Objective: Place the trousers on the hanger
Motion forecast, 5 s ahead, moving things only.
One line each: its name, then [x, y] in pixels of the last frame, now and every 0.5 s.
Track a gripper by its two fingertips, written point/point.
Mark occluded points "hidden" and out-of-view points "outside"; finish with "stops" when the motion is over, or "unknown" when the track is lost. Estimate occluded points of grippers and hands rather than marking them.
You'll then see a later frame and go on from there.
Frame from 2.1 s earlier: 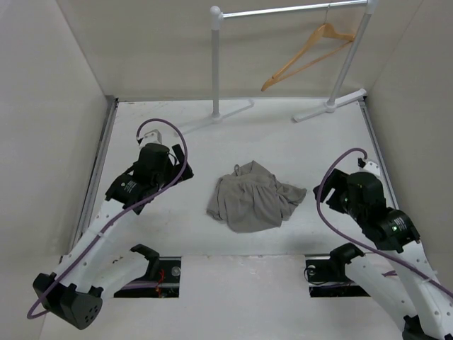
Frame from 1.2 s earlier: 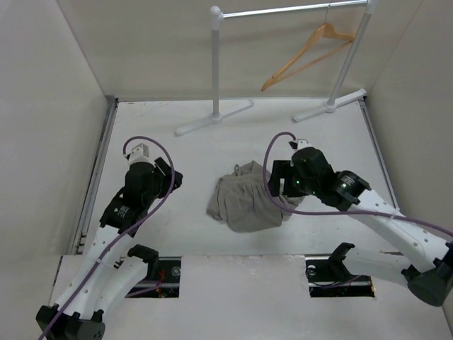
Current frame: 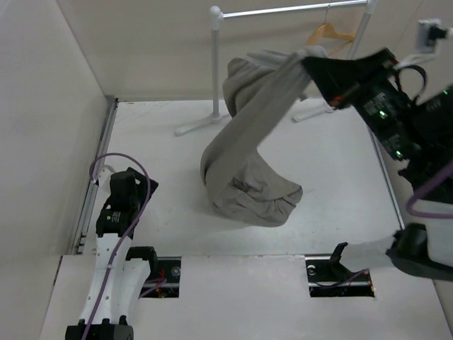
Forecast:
grey trousers: [256, 139] [279, 199] [277, 200] [262, 197] [217, 184] [230, 184] [238, 186] [237, 186] [235, 186] stops
robot's left gripper: [141, 199]/[153, 182] [199, 197]/[219, 189] [224, 178]/[242, 173] [231, 167]/[232, 167] [152, 113]/[163, 106] [129, 173]/[145, 160] [134, 177]/[142, 167] [148, 179]/[149, 177] [116, 170]/[117, 169] [74, 218]/[87, 202] [115, 188]/[128, 177]
robot's right gripper: [305, 55]/[305, 55] [356, 163]/[356, 163] [344, 177]/[344, 177] [330, 175]/[330, 175] [328, 157]/[328, 157] [337, 174]/[337, 174] [353, 189]/[353, 189] [344, 193]/[344, 193] [338, 192]/[338, 192] [339, 195]/[339, 195] [329, 190]/[329, 190]

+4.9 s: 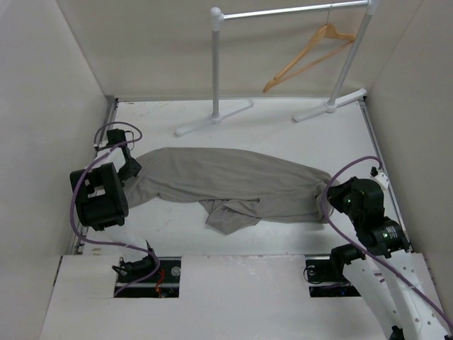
grey trousers: [231, 186] [237, 186] [239, 186] [239, 186] [239, 186] [238, 185] [230, 184] [231, 171] [233, 176] [238, 177] [239, 177]
robot's left gripper: [124, 184]/[133, 177] [145, 152]/[148, 150] [145, 185]/[159, 172] [183, 160]/[196, 155] [188, 155]/[196, 154] [189, 154]/[192, 153] [104, 141]/[105, 140] [98, 108]/[98, 107] [90, 163]/[91, 162] [100, 185]/[103, 179] [99, 147]/[109, 135]
robot's right gripper: [328, 189]/[328, 189] [328, 189]/[328, 189] [327, 188]/[327, 188] [325, 188]/[325, 188] [324, 190]/[324, 190] [324, 190]/[324, 190] [327, 189]/[327, 189] [346, 113]/[346, 113] [363, 171]/[363, 171] [377, 196]/[378, 201] [375, 159]/[378, 167]

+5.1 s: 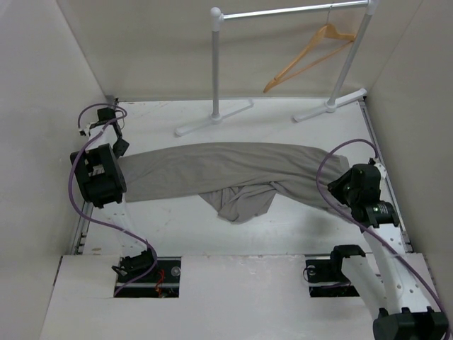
grey trousers: [239, 177] [239, 177] [239, 177] [239, 177] [237, 176] [237, 176] [237, 176] [237, 179] [240, 174] [245, 161] [245, 160]
robot's left gripper: [112, 167]/[121, 156] [111, 164]/[113, 162] [110, 162]/[111, 161] [111, 160]/[111, 159] [106, 149]/[107, 148] [110, 151]/[111, 150] [113, 151]/[113, 150] [101, 148]/[101, 147] [103, 139]/[103, 138] [112, 121]/[116, 109] [160, 150]/[162, 146]
robot's right gripper: [330, 184]/[333, 186] [340, 158]/[349, 168] [346, 150]/[354, 158] [342, 154]/[343, 154] [363, 142]/[364, 144] [338, 155]/[344, 161] [337, 157]/[337, 157] [370, 165]/[370, 165] [362, 139]/[362, 139] [355, 117]/[360, 124] [345, 128]/[345, 129]

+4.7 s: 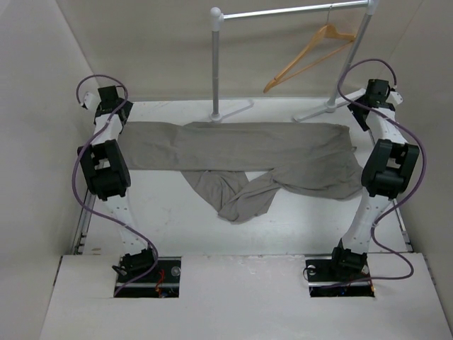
robot's left gripper: [120, 125]/[127, 109] [180, 167]/[183, 164] [187, 176]/[188, 175] [171, 197]/[172, 196] [138, 224]/[147, 209] [137, 231]/[142, 216] [137, 221]/[137, 219] [114, 199]/[115, 193] [134, 223]/[138, 211] [133, 200]/[133, 199] [110, 190]/[111, 189]
robot's right gripper: [354, 112]/[363, 125] [330, 140]/[331, 141] [300, 166]/[305, 170] [292, 171]/[303, 178] [298, 177]/[311, 185] [292, 183]/[304, 190] [293, 184]/[305, 190] [320, 185]/[325, 189] [313, 186]/[321, 192] [315, 184]/[326, 194] [342, 187]/[350, 199]

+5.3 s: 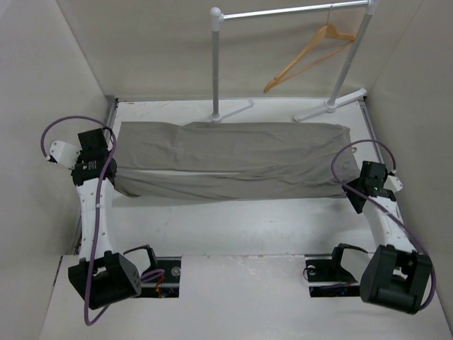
grey trousers: [238, 160] [238, 161] [236, 163] [236, 166] [236, 169] [236, 169] [236, 169] [236, 165] [236, 163] [236, 168] [234, 171]
robot's left gripper: [96, 169]/[97, 168] [98, 175]/[98, 174] [81, 161]/[81, 160] [83, 170]/[84, 169] [92, 180]/[103, 166] [117, 222]/[120, 214] [113, 209]/[113, 205] [93, 201]/[93, 200] [73, 176]/[74, 175] [78, 192]/[78, 190] [73, 168]/[73, 167]
robot's right gripper: [348, 191]/[355, 203] [350, 193]/[350, 194] [367, 191]/[367, 191] [363, 201]/[363, 201] [359, 200]/[359, 200] [353, 196]/[353, 196] [353, 194]/[353, 194] [357, 189]/[357, 189] [369, 180]/[369, 180] [363, 199]/[363, 199] [365, 194]/[365, 194]

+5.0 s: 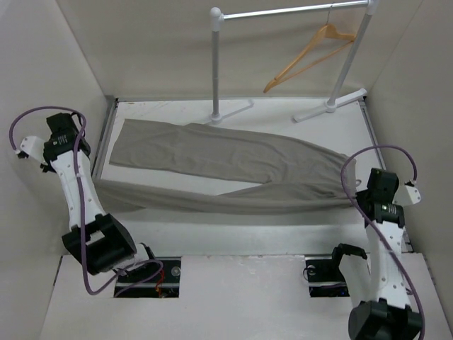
grey trousers: [234, 171] [236, 160] [239, 153] [242, 149] [242, 149] [242, 149] [242, 149] [242, 150] [238, 168] [237, 187] [237, 190]
robot's left gripper: [72, 176]/[72, 175] [85, 133]/[86, 132] [105, 115]/[105, 114] [111, 123]/[115, 113] [120, 175]/[122, 161] [123, 156]/[123, 153] [124, 151]/[124, 150] [121, 155]/[121, 153] [107, 178]/[107, 177] [99, 207]/[103, 197] [99, 173]/[102, 164]
robot's right gripper: [365, 199]/[365, 199] [365, 164]/[365, 164] [359, 140]/[359, 140] [342, 126]/[349, 137] [343, 153]/[344, 155] [338, 158]/[343, 167] [351, 169]/[355, 180] [356, 169]/[356, 169] [369, 189]/[369, 189] [368, 200]/[369, 210] [367, 176]/[370, 185]

